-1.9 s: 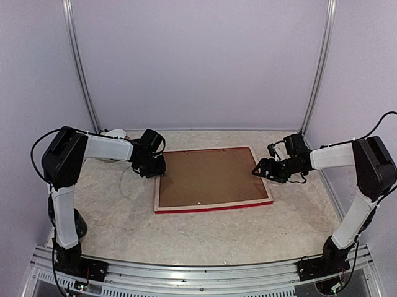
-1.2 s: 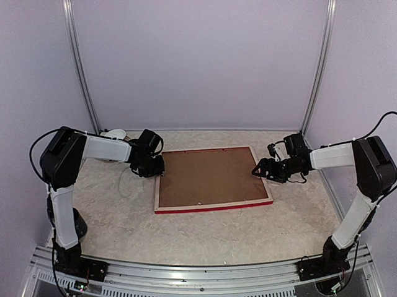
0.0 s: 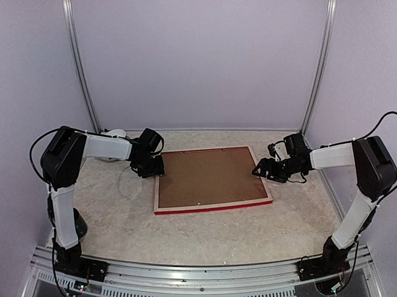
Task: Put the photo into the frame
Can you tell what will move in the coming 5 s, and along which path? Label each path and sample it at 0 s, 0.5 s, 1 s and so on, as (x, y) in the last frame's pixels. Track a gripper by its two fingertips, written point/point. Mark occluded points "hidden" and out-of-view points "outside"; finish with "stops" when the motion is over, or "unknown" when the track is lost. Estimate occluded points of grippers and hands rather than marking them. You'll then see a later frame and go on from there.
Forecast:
robot's left gripper: (154, 175)/(163, 172) (157, 173)/(160, 173) (155, 174)/(162, 172) (156, 175)/(163, 174) (157, 175)/(161, 174) (147, 164)/(167, 161) (174, 151)/(196, 159) (209, 166)/(223, 183) (217, 193)/(223, 211) (217, 203)/(220, 215) (218, 207)/(218, 210)
robot's right gripper: (253, 173)/(267, 177) (253, 173)/(267, 177) (253, 173)/(267, 177) (253, 173)/(267, 177) (253, 173)/(267, 177) (254, 173)/(268, 177) (257, 166)/(274, 171) (258, 166)/(276, 171) (259, 168)/(277, 173) (261, 166)/(279, 170) (263, 163)/(280, 167)

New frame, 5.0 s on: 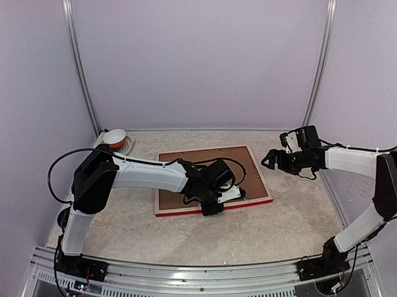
red picture frame with cat photo: (208, 178) (207, 175) (206, 168) (202, 159) (200, 157) (199, 157) (194, 161) (194, 161) (193, 161) (192, 159) (192, 156)
robot's left gripper: (218, 208)/(219, 210) (218, 207)/(218, 209) (220, 188)/(221, 190) (216, 158)/(217, 160) (214, 156)/(215, 157) (212, 155)/(213, 156) (207, 159)/(208, 160) (206, 161)/(207, 162) (204, 154)/(207, 157) (196, 124)/(208, 139) (197, 117)/(206, 148)
robot's right gripper: (263, 163)/(280, 167) (266, 166)/(283, 171) (269, 161)/(283, 165) (284, 140)/(297, 138) (268, 159)/(281, 147) (263, 162)/(274, 137) (261, 167)/(265, 141) (258, 161)/(259, 145) (258, 153)/(258, 147) (259, 151)/(259, 145) (259, 145)/(259, 139)

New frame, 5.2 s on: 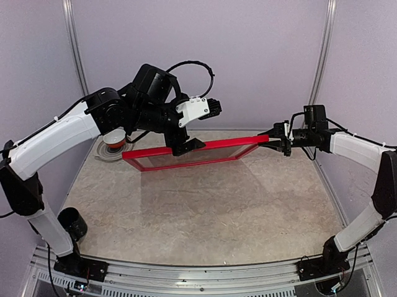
red picture frame with cat photo: (192, 155) (192, 155) (192, 155) (193, 154) (195, 149) (193, 138) (182, 132) (182, 137) (182, 143) (189, 152) (197, 160)
robot's left gripper: (197, 116)/(205, 147) (200, 140)/(202, 160) (198, 146)/(199, 156) (198, 147)/(199, 153) (199, 132)/(201, 137) (202, 113)/(206, 116) (173, 97)/(177, 97) (154, 105)/(158, 103) (156, 120)/(159, 117) (159, 135)/(161, 132) (163, 143)/(166, 140)
robot's right gripper: (259, 144)/(258, 138) (259, 143)/(259, 137) (259, 143)/(259, 137) (259, 148)/(258, 131) (269, 122)/(279, 97) (273, 107)/(289, 93) (272, 110)/(288, 100) (271, 113)/(285, 105) (260, 128)/(272, 129) (255, 146)/(266, 151) (247, 156)/(258, 162)

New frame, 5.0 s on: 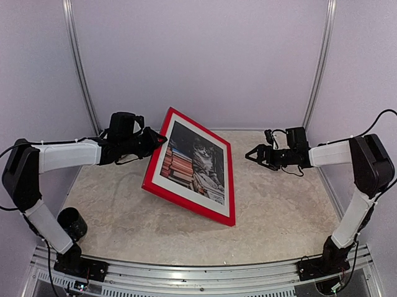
red picture frame with cat photo: (197, 161) (199, 164) (200, 167) (201, 171) (200, 175) (199, 178) (200, 179) (202, 179) (203, 181) stops
robot's left gripper: (164, 143)/(166, 140) (163, 148)/(165, 145) (164, 153)/(167, 150) (165, 157)/(167, 154) (161, 172)/(167, 167) (162, 181)/(169, 175) (164, 178)/(173, 173) (164, 180)/(176, 173) (164, 178)/(181, 169) (148, 145)/(166, 135) (106, 115)/(126, 106)
robot's right gripper: (246, 156)/(257, 162) (237, 166)/(250, 172) (230, 167)/(241, 174) (226, 169)/(237, 176) (226, 169)/(238, 176) (226, 169)/(238, 175) (228, 168)/(240, 175) (229, 169)/(242, 175) (235, 153)/(246, 158) (247, 141)/(260, 146) (271, 112)/(289, 110)

